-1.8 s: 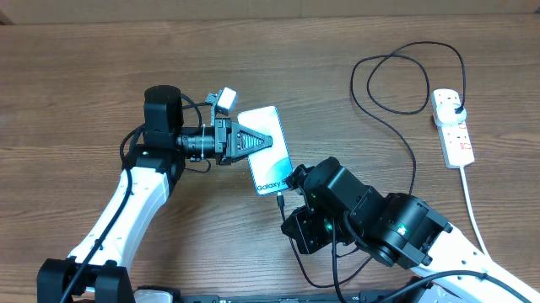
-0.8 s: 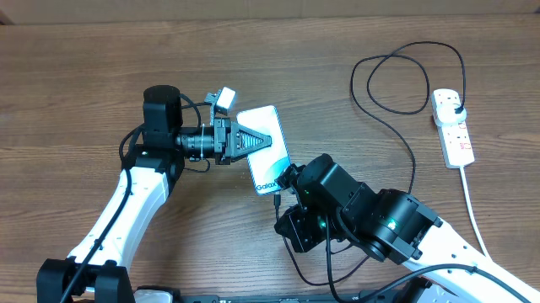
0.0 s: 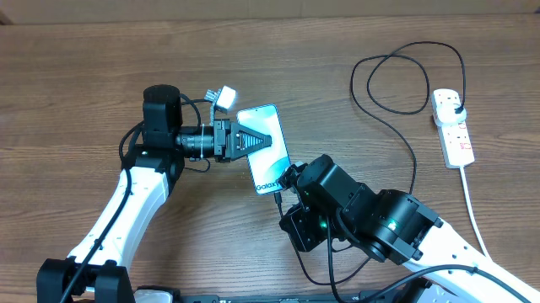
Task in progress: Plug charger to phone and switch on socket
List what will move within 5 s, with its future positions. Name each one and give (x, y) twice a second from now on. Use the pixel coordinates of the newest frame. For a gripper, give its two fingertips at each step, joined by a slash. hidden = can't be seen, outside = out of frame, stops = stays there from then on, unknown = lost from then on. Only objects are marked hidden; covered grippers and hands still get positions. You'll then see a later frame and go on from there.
Galaxy smartphone: (264, 149) (271, 157) (272, 156) (271, 154) (269, 156) (267, 157) (273, 154) (277, 149) (276, 139) (275, 134) (273, 135)
black charging cable plug: (278, 198) (282, 205) (283, 204) (282, 202) (279, 205) (276, 208) (281, 201) (285, 194) (288, 185) (293, 178) (291, 180)
robot's left gripper: (270, 142)/(270, 142) (277, 147)/(277, 147) (277, 146)/(277, 146) (276, 146)/(276, 146) (274, 146)/(274, 146) (274, 150)/(274, 150) (282, 145)/(282, 145) (282, 145)/(282, 145) (279, 131)/(279, 131) (277, 124)/(277, 124) (278, 127)/(278, 127)
robot's right gripper: (285, 222)/(285, 222) (281, 212)/(286, 209) (280, 218)/(286, 214) (284, 213)/(284, 213) (278, 213)/(279, 213) (277, 213)/(280, 211) (278, 200)/(293, 192) (283, 197)/(304, 186) (289, 195)/(312, 186) (294, 204)/(313, 200) (296, 196)/(301, 196)

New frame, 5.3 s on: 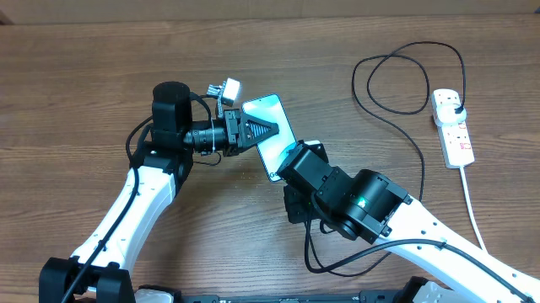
Galaxy smartphone: (272, 137) (270, 139) (278, 144) (289, 149) (289, 150) (281, 158) (275, 163) stops
black charging cable plug: (289, 183) (286, 185) (291, 190) (297, 195) (292, 193) (281, 197) (275, 199) stops
robot's left gripper: (276, 129)/(276, 128) (276, 130)/(276, 130) (277, 137)/(277, 137) (296, 141)/(296, 141) (302, 126)/(302, 125) (283, 158)/(283, 158) (278, 156)/(279, 156) (275, 155)/(278, 154) (272, 158)/(282, 155) (270, 158)/(284, 154) (264, 158)/(279, 154)
robot's right gripper: (292, 197)/(303, 195) (291, 197)/(291, 197) (279, 198)/(294, 191) (284, 209)/(326, 191) (333, 214)/(382, 200) (342, 210)/(392, 200) (343, 208)/(394, 201) (347, 194)/(399, 189) stops

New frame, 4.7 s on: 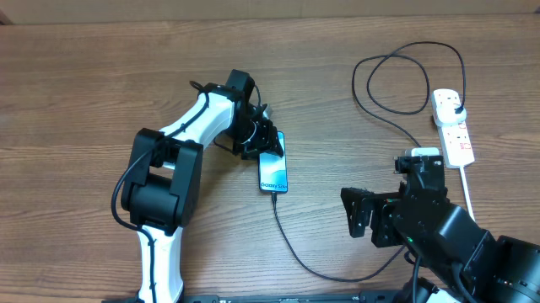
robot's left gripper: (267, 158)/(281, 154) (263, 158)/(279, 154) (262, 158)/(279, 153) (261, 157)/(279, 153) (260, 157)/(279, 153) (250, 156)/(282, 149) (222, 165)/(260, 161) (202, 136)/(251, 138) (99, 188)/(161, 175) (113, 193)/(173, 182) (99, 199)/(158, 181)
robot's right gripper: (348, 193)/(400, 189) (342, 191)/(394, 187) (329, 189)/(382, 185) (316, 190)/(367, 185) (300, 193)/(349, 187) (299, 195)/(337, 190) (363, 179)/(363, 179) (465, 151)/(465, 151) (465, 150)/(465, 150) (492, 116)/(492, 116) (474, 131)/(474, 131)

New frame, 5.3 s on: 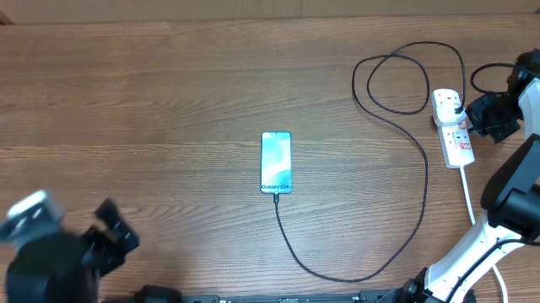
robot's left gripper: (56, 236)/(113, 203) (29, 281)/(80, 235) (28, 284)/(79, 238) (28, 284)/(79, 238) (28, 284)/(79, 238) (25, 293)/(77, 248) outside outside outside outside (73, 244)/(104, 215)
robot's right gripper: (472, 129)/(472, 129) (471, 126)/(471, 126) (467, 122)/(467, 122) (467, 121)/(467, 122) (462, 125)/(462, 125) (486, 112)/(486, 112) outside outside outside outside outside

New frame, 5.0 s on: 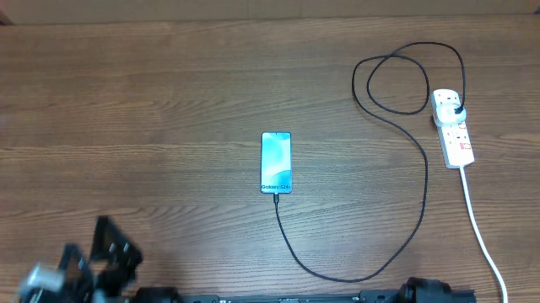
robot's left gripper: (73, 244)/(104, 215) (125, 190)/(152, 170) (132, 188)/(159, 169) (131, 187)/(163, 170) (128, 186)/(165, 171) (124, 185)/(168, 173) (124, 184)/(169, 174) (137, 179)/(184, 177) stops
robot's right gripper: outside outside outside outside outside outside outside outside outside outside (536, 240)/outside

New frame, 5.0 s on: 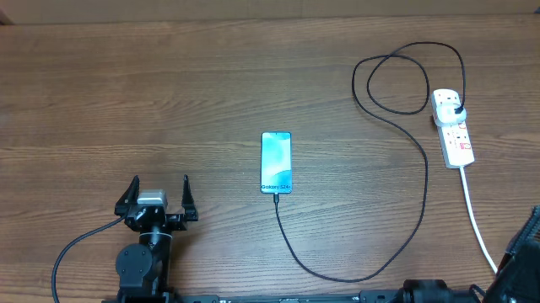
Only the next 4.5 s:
robot's right gripper: (536, 240)/outside (443, 163)/(463, 171) (419, 158)/(440, 168) (408, 161)/(428, 173) (408, 161)/(428, 173) (408, 161)/(428, 173) (391, 167)/(429, 169) (387, 169)/(430, 167) (391, 168)/(436, 167) (391, 168)/(436, 167)

